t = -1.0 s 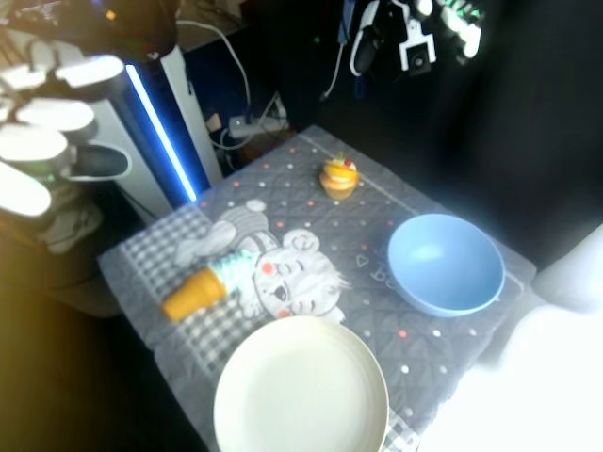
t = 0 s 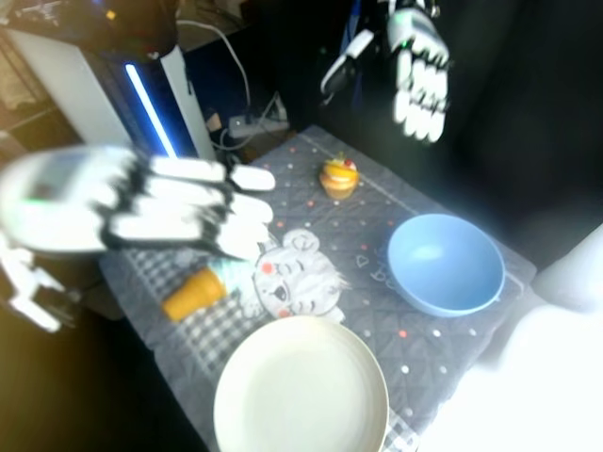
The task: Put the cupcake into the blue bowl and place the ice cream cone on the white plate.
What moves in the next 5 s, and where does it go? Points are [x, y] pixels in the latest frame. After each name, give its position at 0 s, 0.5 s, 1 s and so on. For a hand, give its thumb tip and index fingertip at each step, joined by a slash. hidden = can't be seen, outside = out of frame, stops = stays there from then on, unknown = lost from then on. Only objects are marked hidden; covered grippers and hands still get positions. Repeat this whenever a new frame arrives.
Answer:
yellow toy cupcake: [339, 177] [339, 177] [339, 177] [338, 177] [337, 176] [337, 175] [337, 171] [346, 167] [379, 154] [423, 169] [450, 195]
toy ice cream cone: [211, 284] [211, 284] [211, 284] [211, 284] [211, 284] [211, 284] [207, 281] [211, 269] [230, 272] [264, 313] [280, 350]
left robot hand: [222, 213]/[273, 180] [219, 233]/[269, 211] [216, 252]/[264, 242] [215, 260]/[258, 258] [215, 265]/[252, 270] [214, 270]/[246, 281] [215, 266]/[244, 281] [212, 253]/[246, 263] [223, 253]/[258, 267] [249, 295]/[296, 324] [259, 328]/[317, 383]
right robot hand: [324, 93]/[399, 121] [316, 109]/[374, 148] [307, 124]/[350, 176] [305, 134]/[340, 188] [305, 142]/[335, 195] [304, 151]/[329, 203] [310, 159]/[326, 191] [320, 158]/[337, 181] [350, 147]/[370, 171] [388, 166]/[420, 190] [414, 199]/[449, 223]

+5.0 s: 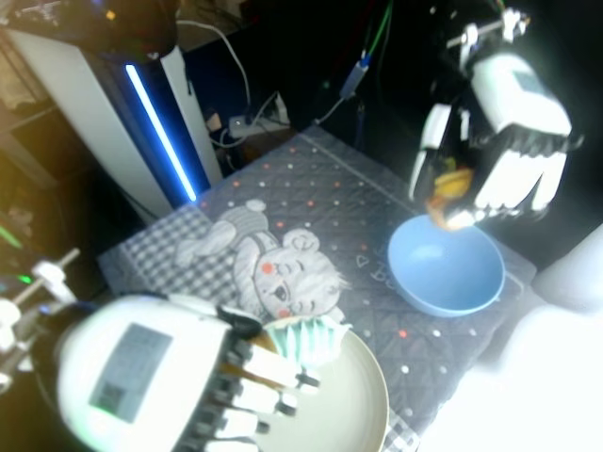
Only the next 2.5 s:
yellow toy cupcake: [450, 195] [458, 213] [460, 220] [415, 267] [412, 265] [435, 269]
toy ice cream cone: [280, 350] [287, 358] [292, 350] [265, 377] [274, 372] [283, 371]
blue bowl: [446, 265] [446, 265] [446, 265] [438, 264] [429, 261] [446, 264]
left robot hand: [259, 328]/[317, 383] [267, 336]/[324, 396] [274, 330]/[332, 385] [281, 314]/[389, 368] [284, 305]/[391, 357] [285, 301]/[393, 349]
right robot hand: [414, 199]/[449, 223] [419, 216]/[455, 238] [422, 221]/[456, 237] [419, 224]/[491, 285] [415, 224]/[490, 284] [415, 221]/[492, 280]

